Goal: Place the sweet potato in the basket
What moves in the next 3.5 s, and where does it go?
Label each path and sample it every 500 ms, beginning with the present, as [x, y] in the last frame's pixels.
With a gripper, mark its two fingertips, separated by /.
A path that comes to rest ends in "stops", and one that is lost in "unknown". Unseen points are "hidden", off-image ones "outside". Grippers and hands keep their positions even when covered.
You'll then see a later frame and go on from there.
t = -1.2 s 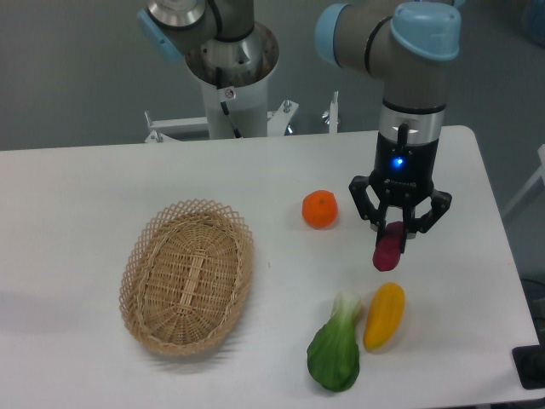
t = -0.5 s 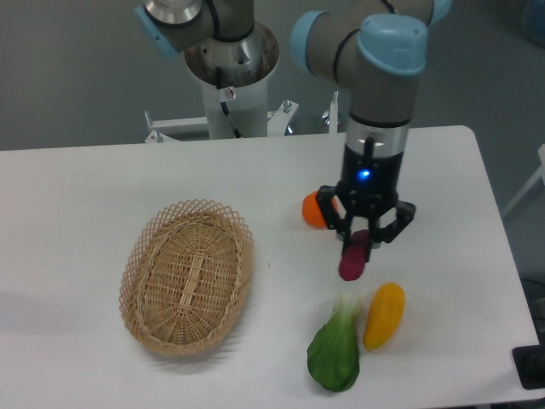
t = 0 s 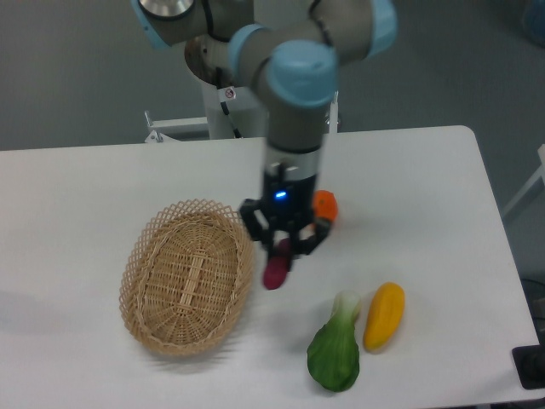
purple sweet potato: [278, 264] [224, 275] [195, 281] [197, 285] stops
gripper: [294, 265]/[273, 260] [206, 280]/[190, 273] [202, 287]/[187, 280] [204, 290]/[190, 283] [219, 292]/[183, 275] [254, 290]/[210, 278] [354, 269]/[301, 257] [411, 229]/[360, 206]

